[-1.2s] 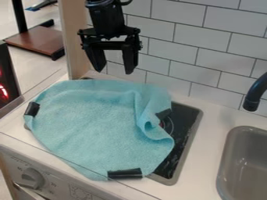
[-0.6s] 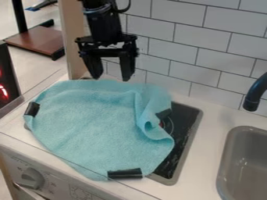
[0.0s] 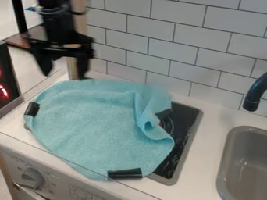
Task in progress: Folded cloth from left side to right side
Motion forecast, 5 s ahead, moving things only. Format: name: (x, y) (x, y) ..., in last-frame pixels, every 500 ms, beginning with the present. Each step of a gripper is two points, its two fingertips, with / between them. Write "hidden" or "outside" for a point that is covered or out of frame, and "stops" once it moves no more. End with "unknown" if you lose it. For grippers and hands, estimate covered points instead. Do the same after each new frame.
light blue cloth: (102, 124) (102, 124) (102, 124) (102, 124) (102, 124) (102, 124) (100, 124) (100, 124) (106, 124) (117, 125) (120, 126)
black robot gripper: (46, 76)/(81, 79) (10, 85)/(43, 81) (2, 100)/(33, 99) (0, 113)/(29, 115) (0, 120)/(29, 121) (6, 128)/(32, 127) (15, 132)/(32, 132) (22, 122)/(30, 122) (38, 103)/(44, 103) (72, 88)/(77, 88) (105, 108)/(110, 108)

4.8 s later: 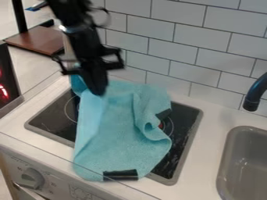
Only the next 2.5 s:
black robot gripper: (96, 95)/(102, 95) (113, 123)/(118, 123) (111, 127)/(121, 127) (107, 124)/(128, 123) (103, 111)/(134, 111) (102, 89)/(135, 88)

